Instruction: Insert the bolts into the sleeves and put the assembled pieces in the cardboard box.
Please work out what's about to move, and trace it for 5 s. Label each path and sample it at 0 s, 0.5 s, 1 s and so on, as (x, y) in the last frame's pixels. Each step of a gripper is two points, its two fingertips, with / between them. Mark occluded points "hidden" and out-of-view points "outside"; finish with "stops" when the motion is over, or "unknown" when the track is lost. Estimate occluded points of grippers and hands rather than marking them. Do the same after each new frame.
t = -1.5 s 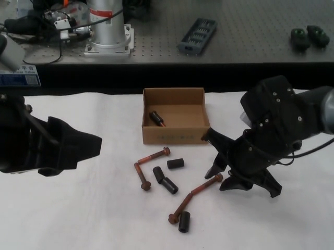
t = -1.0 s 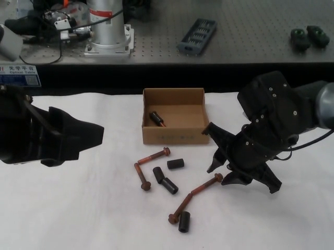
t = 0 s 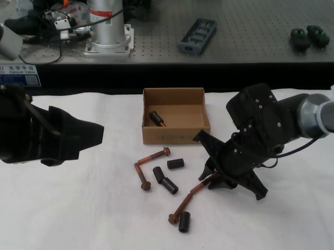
rusty flange bolt: (206, 184) (207, 180) (209, 176) (241, 172) (273, 169) (282, 172) (282, 176) (281, 177) (280, 177) (278, 173) (275, 171)
left gripper: (102, 136)/(102, 133) (102, 136)/(102, 133) (102, 136)/(102, 133) (125, 151)/(117, 154) (148, 167)/(132, 175) (162, 167)/(131, 176) (168, 171)/(134, 181) (168, 171)/(134, 182) (164, 170)/(135, 182) (166, 173)/(144, 181) (166, 174)/(152, 179)
right gripper: (200, 179)/(209, 188) (202, 176)/(210, 182) (205, 172)/(210, 177) (235, 168)/(239, 172) (266, 163)/(268, 168) (274, 167)/(275, 172) (275, 170)/(276, 175) (273, 171)/(274, 176) (272, 171)/(273, 176) (270, 167)/(271, 172) (267, 165)/(268, 170)

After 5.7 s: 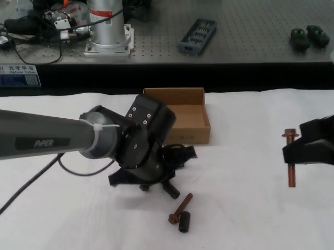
rusty flange bolt: (291, 158) (279, 125) (257, 106) (235, 88) (213, 69) (213, 68) (213, 67) (214, 62) (214, 62) (213, 66) (212, 70)
black cylindrical sleeve: hidden hidden hidden hidden (198, 113) (195, 110) (195, 109) (197, 102) (199, 101) (203, 95) (204, 93)
left gripper: (166, 171)/(156, 174) (170, 159)/(160, 158) (180, 145)/(173, 142) (191, 130)/(187, 125) (201, 116)/(200, 109) (199, 113)/(198, 106) (199, 111)/(198, 105) (202, 104)/(201, 98) (205, 102)/(203, 96) (209, 97)/(207, 91) (211, 95)/(209, 89)
right gripper: (284, 152)/(285, 157) (273, 120)/(274, 125) (252, 101)/(253, 106) (231, 81)/(232, 86) (210, 61)/(210, 67) (210, 61)/(210, 67) (210, 59)/(210, 65) (212, 54)/(212, 60) (211, 54)/(211, 60) (209, 58)/(208, 64) (208, 62)/(208, 69)

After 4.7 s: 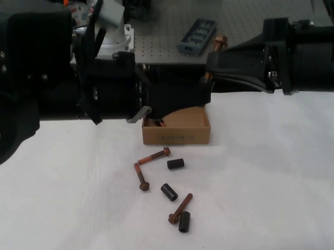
rusty flange bolt: (212, 67) (212, 72) (200, 71) (189, 71) (185, 85) (183, 103) (178, 111) (174, 120) stops
black cylindrical sleeve: (204, 92) (205, 93) (197, 81) (188, 69) (186, 82) (184, 101) (179, 109) (174, 118) stops
left gripper: (210, 94)/(208, 89) (211, 96)/(209, 90) (204, 83)/(201, 77) (197, 70)/(193, 64) (193, 83)/(187, 78) (189, 102)/(181, 99) (180, 97)/(169, 94) (171, 92)/(157, 89) (153, 86)/(139, 82) (116, 134)/(107, 123) (84, 189)/(84, 165)
right gripper: (208, 59)/(208, 65) (208, 65)/(208, 71) (214, 82)/(214, 88) (220, 99)/(220, 105) (245, 119)/(246, 125) (276, 140)/(277, 145) (276, 141)/(277, 146) (277, 142)/(278, 147) (284, 151)/(285, 156) stops

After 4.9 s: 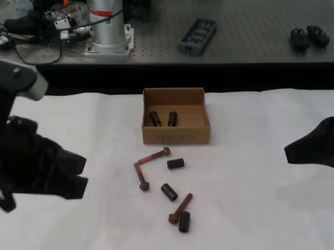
black cylindrical sleeve: (184, 222) (184, 222) (184, 222) (184, 222) (184, 222) (184, 222) (184, 222) (187, 222) (194, 224) (217, 211) (246, 204)
left gripper: (85, 189)/(84, 166) (81, 190)/(83, 163) (80, 190)/(82, 160) (81, 187)/(83, 158) (81, 184)/(83, 153) (82, 183)/(84, 152) (83, 181)/(85, 150) (83, 180)/(85, 148) (83, 180)/(85, 148) (83, 184)/(90, 152) (97, 188)/(107, 163)
right gripper: (285, 152)/(287, 157) (277, 157)/(278, 162) (243, 176)/(249, 181) (194, 206)/(208, 210) (176, 221)/(194, 224) (178, 226)/(195, 229) (178, 230)/(195, 232) (179, 231)/(194, 233) (186, 234)/(200, 234) (210, 222)/(224, 221) (240, 214)/(249, 217)

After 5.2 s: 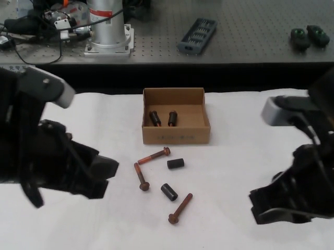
black cylindrical sleeve: (260, 203) (270, 203) (281, 203) (293, 194) (296, 192) (296, 192) (296, 192) (299, 190) (285, 173) (238, 137) (202, 105)
rusty flange bolt: (154, 156) (154, 156) (154, 156) (154, 156) (154, 156) (154, 156) (154, 156) (156, 153) (156, 123) (157, 68) (160, 40)
left gripper: (105, 190)/(116, 169) (141, 186)/(144, 168) (167, 168)/(165, 146) (171, 175)/(169, 153) (168, 176)/(168, 157) (165, 176)/(166, 159) (163, 175)/(166, 160) (167, 170)/(166, 154) (170, 132)/(166, 119) (169, 62)/(166, 55) (170, 28)/(167, 23)
right gripper: (254, 211)/(259, 218) (262, 213)/(268, 220) (273, 213)/(278, 219) (286, 203)/(289, 209) (288, 200)/(292, 206) (288, 200)/(292, 206) (288, 200)/(292, 206) (291, 198)/(294, 204) (277, 180)/(280, 186) (231, 144)/(233, 149) (196, 112)/(197, 117)

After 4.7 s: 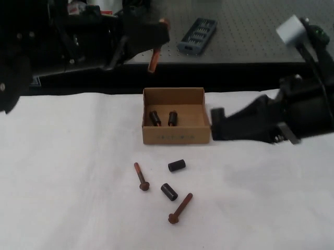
black cylindrical sleeve: (219, 123) (191, 93) (168, 69) (166, 72) (166, 75) (165, 76) (165, 77) (166, 75) stops
rusty flange bolt: (158, 45) (162, 36) (165, 29) (167, 29) (167, 26) (182, 29) (183, 30) (181, 30) (177, 27) (172, 24) (172, 25)
left gripper: (169, 34)/(165, 29) (171, 24)/(168, 19) (174, 16)/(171, 11) (177, 15)/(173, 11) (177, 11)/(174, 8) (192, 14)/(188, 10) (194, 14)/(190, 10) (192, 13)/(189, 9) (188, 11)/(184, 7) (182, 9)/(178, 5) (183, 9)/(179, 6)
right gripper: (213, 129)/(214, 134) (185, 100)/(186, 106) (162, 77)/(163, 84) (161, 80)/(161, 87) (160, 84)/(161, 90) (160, 85)/(161, 92) (160, 85)/(161, 92) (160, 83)/(161, 90) (161, 81)/(162, 88) stops

